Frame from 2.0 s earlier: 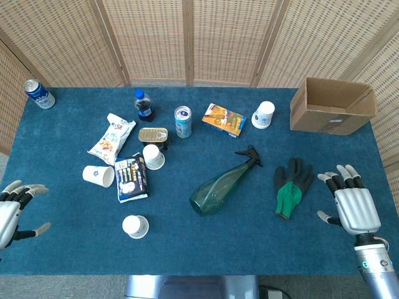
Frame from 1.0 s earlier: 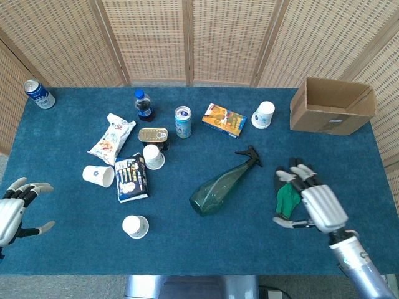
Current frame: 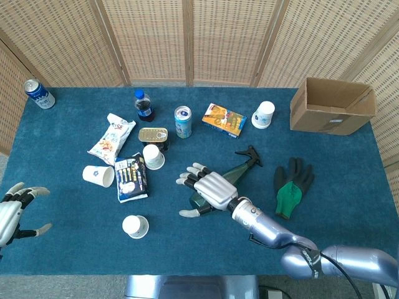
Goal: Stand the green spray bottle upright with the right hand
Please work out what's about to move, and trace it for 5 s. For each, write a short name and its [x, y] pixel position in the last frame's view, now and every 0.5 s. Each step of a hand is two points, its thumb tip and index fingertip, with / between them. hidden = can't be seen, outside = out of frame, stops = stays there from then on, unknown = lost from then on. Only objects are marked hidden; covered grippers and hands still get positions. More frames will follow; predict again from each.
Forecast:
green spray bottle: [223, 184] [223, 184] [226, 185] [240, 182] [249, 183] [249, 186] [253, 186] [254, 186] [256, 185] [256, 183] [256, 181]
left hand: [51, 225]/[50, 192] [53, 225]/[52, 192] [57, 223]/[57, 191] [63, 222]/[63, 190] [68, 222]/[70, 191] stops
right hand: [180, 212]/[176, 181] [187, 219]/[189, 190] [197, 234]/[201, 204] [222, 235]/[227, 204] [242, 234]/[249, 202] [244, 244]/[251, 211] [249, 242]/[257, 209] [250, 238]/[259, 203] [248, 251]/[257, 217] [256, 252]/[266, 219] [262, 238]/[271, 205]

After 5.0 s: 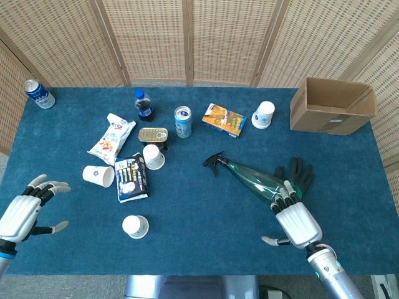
green spray bottle: [256, 181] [256, 181] [256, 181] [256, 181] [256, 181] [256, 181] [256, 181] [257, 180] [253, 182] [245, 183] [235, 177]
left hand: [68, 222]/[70, 189] [67, 221]/[70, 188] [61, 221]/[63, 188] [58, 221]/[59, 188] [60, 221]/[61, 188] [58, 221]/[59, 188] [56, 221]/[57, 188] [57, 220]/[57, 188] [58, 219]/[59, 187] stops
right hand: [262, 238]/[271, 205] [248, 231]/[257, 195] [226, 213]/[234, 173] [221, 193]/[225, 154] [224, 185]/[227, 150] [226, 183]/[230, 153] [233, 182]/[233, 154] [235, 179]/[232, 155] [232, 181]/[228, 159] [222, 182]/[224, 154] [216, 173]/[223, 148]

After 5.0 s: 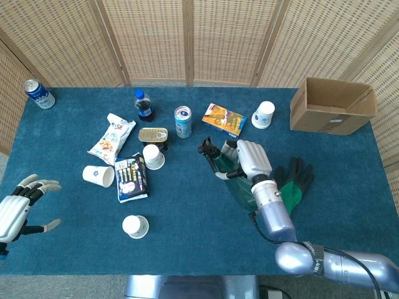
green spray bottle: [235, 177] [230, 169] [226, 168] [223, 162] [225, 165] [226, 165] [228, 167] stops
left hand: [60, 220]/[61, 188] [59, 221]/[59, 188] [57, 222]/[59, 189] [56, 222]/[57, 189] [59, 222]/[60, 189] [60, 221]/[61, 189] [60, 221]/[62, 189] [63, 221]/[64, 188] [66, 221]/[68, 188] [68, 221]/[70, 188] [62, 223]/[62, 190]
right hand: [216, 173]/[223, 148] [216, 164]/[227, 138] [217, 163]/[227, 140] [212, 161]/[221, 140] [213, 165]/[222, 141] [214, 168]/[221, 142] [216, 168]/[218, 145] [218, 169]/[219, 140] [226, 171]/[227, 140] [238, 174]/[238, 141] [262, 177]/[266, 145]

